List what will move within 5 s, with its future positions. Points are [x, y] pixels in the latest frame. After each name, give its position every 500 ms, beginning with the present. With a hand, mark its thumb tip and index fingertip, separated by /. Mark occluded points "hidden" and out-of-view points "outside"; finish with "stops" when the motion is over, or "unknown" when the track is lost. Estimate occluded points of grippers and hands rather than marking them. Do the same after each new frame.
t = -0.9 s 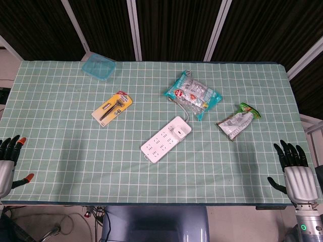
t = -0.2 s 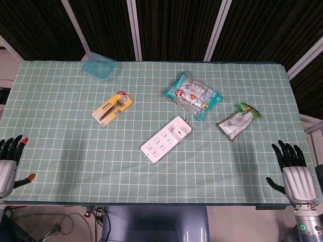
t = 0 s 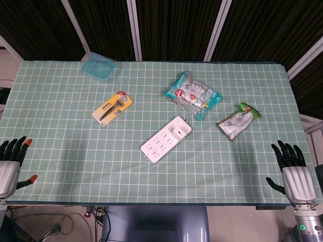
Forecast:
left robot hand: [37, 176]/[31, 140] [69, 161]/[77, 137] [115, 160]/[129, 142] [133, 161]/[146, 146] [141, 163]/[153, 149] [145, 164]/[158, 150] [148, 164]/[160, 151] stops
right robot hand: [266, 178]/[272, 144] [260, 176]/[264, 142] [249, 166]/[250, 131] [233, 159]/[226, 125] [209, 155]/[196, 123] [199, 155]/[185, 123] [190, 153]/[174, 123] [184, 148]/[169, 123] [183, 141]/[172, 123] [184, 140]/[175, 124] [182, 139]/[174, 125]

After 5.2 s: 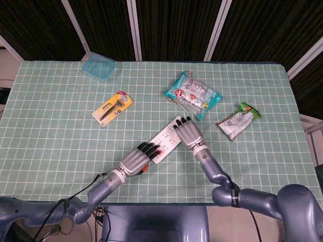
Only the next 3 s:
left robot hand: [148, 165]/[161, 152] [149, 165]/[161, 152] [149, 165]/[161, 152] [148, 165]/[160, 151] [143, 156]/[154, 142] [111, 145]/[120, 126] [83, 147]/[88, 124]
right robot hand: [182, 139]/[174, 126] [182, 139]/[174, 126] [182, 138]/[173, 125] [183, 135]/[174, 121] [194, 131]/[185, 113] [219, 140]/[212, 116] [227, 150]/[219, 118]

